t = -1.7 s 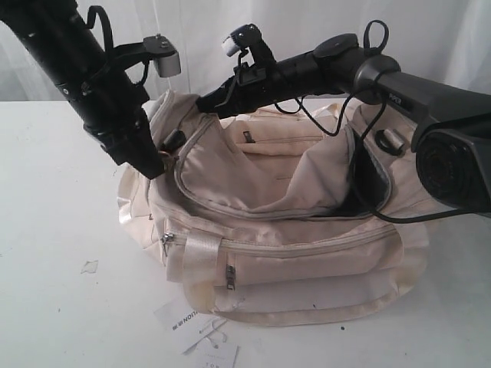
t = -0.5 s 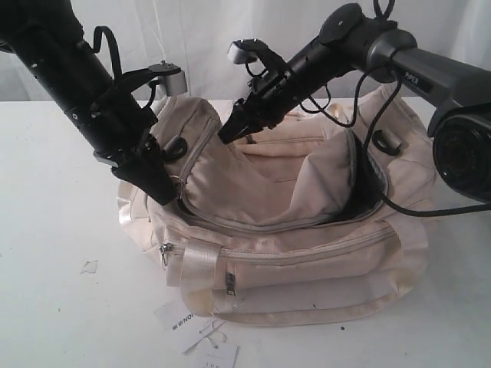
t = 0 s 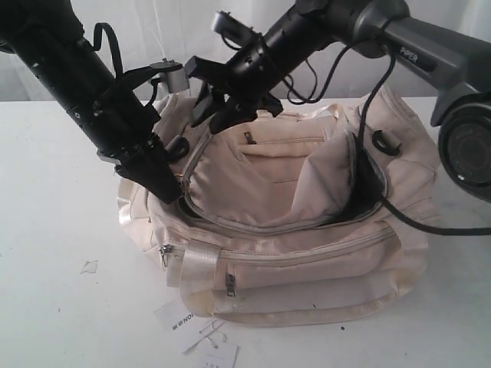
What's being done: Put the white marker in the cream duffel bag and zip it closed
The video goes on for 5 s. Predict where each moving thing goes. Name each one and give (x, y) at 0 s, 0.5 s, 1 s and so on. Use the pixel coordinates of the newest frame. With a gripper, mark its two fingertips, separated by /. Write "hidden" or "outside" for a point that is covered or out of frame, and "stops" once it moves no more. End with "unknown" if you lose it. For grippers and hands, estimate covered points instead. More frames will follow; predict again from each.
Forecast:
robot's left gripper: (150, 141)/(152, 143) (149, 141)/(151, 143) (148, 142)/(150, 143) (148, 142)/(150, 144) (148, 142)/(150, 144) (148, 142)/(150, 144) (148, 142)/(150, 144) (148, 142)/(150, 144) (148, 142)/(150, 144) (148, 142)/(150, 143) (134, 171)/(136, 173)
robot's right gripper: (196, 119)/(216, 127) (191, 150)/(211, 155) (191, 152)/(191, 152) (191, 144)/(192, 144) (188, 138)/(208, 140) (227, 143)/(253, 137) (202, 119)/(224, 111) (194, 116)/(213, 107) (195, 117)/(207, 113) (199, 120)/(202, 119) (200, 117)/(203, 116)

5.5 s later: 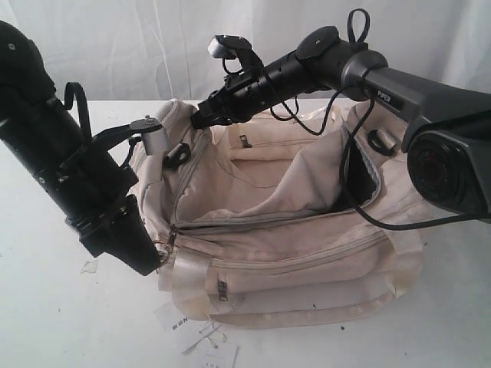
robot's left gripper: (136, 208)/(138, 211) (131, 207)/(146, 230) (71, 109)/(92, 137) outside/(30, 70) (44, 93)/(86, 87) (61, 92)/(100, 81) (64, 97)/(102, 88) (63, 94)/(102, 86) (58, 84)/(93, 79) (66, 94)/(99, 87) (63, 95)/(97, 90)
robot's right gripper: (196, 122)/(200, 121) (197, 126)/(214, 121) (240, 125)/(258, 118) (303, 110)/(328, 104) (272, 160)/(298, 160) (160, 277)/(188, 259) (153, 280)/(181, 262) (168, 256)/(169, 256) (167, 284)/(172, 281) (144, 259)/(166, 254) (151, 234)/(152, 233)

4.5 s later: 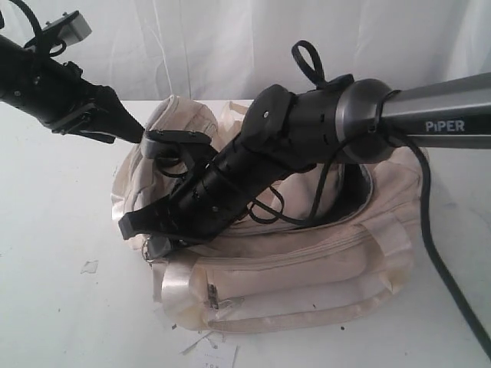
cream duffel bag: (274, 208) (274, 209) (275, 210) (275, 211) (275, 211) (275, 211) (275, 210) (269, 204) (257, 197) (252, 197) (252, 197)
robot's left gripper: (66, 94)/(99, 87) (63, 95)/(97, 90) (74, 91)/(104, 91) (126, 112)/(160, 114) (129, 130)/(166, 132) (138, 133)/(174, 130) (156, 133)/(161, 133) (147, 119)/(151, 119) (96, 114)/(100, 113) (103, 80)/(124, 88) (125, 97)/(132, 129)
robot's right gripper: (147, 255)/(163, 252) (154, 237)/(155, 236) (220, 271)/(221, 271) (225, 265)/(226, 265) (225, 260)/(226, 259) (216, 244)/(217, 243) (210, 230)/(211, 230) (258, 235)/(259, 234) (281, 218)/(282, 217) (274, 210)/(275, 210) (273, 209)/(274, 209)

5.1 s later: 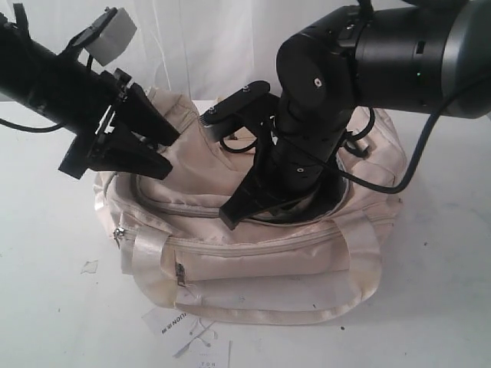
robot's left gripper: (129, 96)/(136, 129) (170, 120)/(172, 157) (175, 136)/(182, 169) (180, 153)/(181, 158) (177, 142)/(179, 146) (176, 141)/(179, 145) (175, 141)/(178, 145) (175, 119)/(189, 141) (234, 105)/(255, 139) (246, 117)/(251, 121) (254, 117)/(258, 122)
robot's right gripper: (273, 209)/(274, 209) (279, 200)/(280, 200) (279, 179)/(280, 178) (265, 168)/(266, 168) (290, 181)/(291, 181) (359, 191)/(360, 191) (398, 182)/(398, 182) (374, 166)/(375, 165) (369, 165)/(369, 165) (368, 164)/(368, 164) (402, 117)/(403, 117)

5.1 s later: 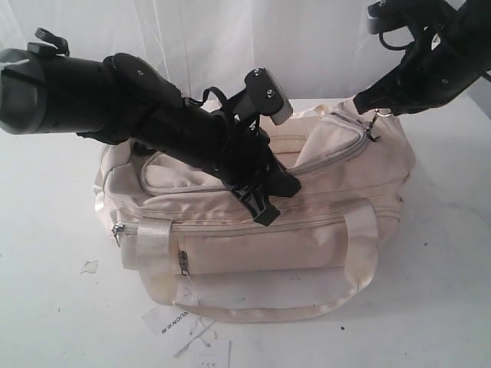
robot's left gripper: (254, 117)/(258, 122) (253, 117)/(257, 121) (253, 103)/(276, 133) (291, 59)/(318, 97) (305, 60)/(332, 96) (288, 64)/(316, 98) (292, 90)/(297, 96) (292, 91)/(296, 96) (296, 101)/(300, 105) stops
robot's right gripper: (398, 110)/(399, 110) (365, 109)/(366, 109) (367, 116)/(367, 116) (369, 124)/(369, 124) (380, 126)/(380, 126) (381, 128)/(381, 127) (381, 126)/(381, 126) (380, 107)/(380, 107) (383, 100)/(383, 100) (363, 124)/(377, 108) (354, 145)/(366, 129)

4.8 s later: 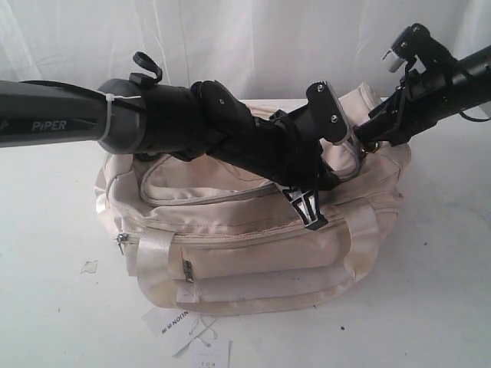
robot's left gripper: (297, 103)/(300, 107) (297, 103)/(301, 108) (297, 103)/(301, 108) (297, 102)/(301, 106) (297, 104)/(301, 109) (297, 105)/(300, 110) (298, 109)/(302, 114) (301, 117)/(304, 122) (296, 76)/(300, 81) (290, 61)/(315, 92) (252, 18)/(255, 20)
robot's right gripper: (356, 137)/(370, 120) (362, 148)/(366, 141) (369, 128)/(370, 127) (357, 98)/(358, 97) (352, 77)/(353, 76) (352, 90)/(352, 90) (352, 90)/(353, 90) (352, 84)/(360, 84) (351, 66)/(362, 66) (378, 91)/(379, 91) (421, 111)/(421, 111)

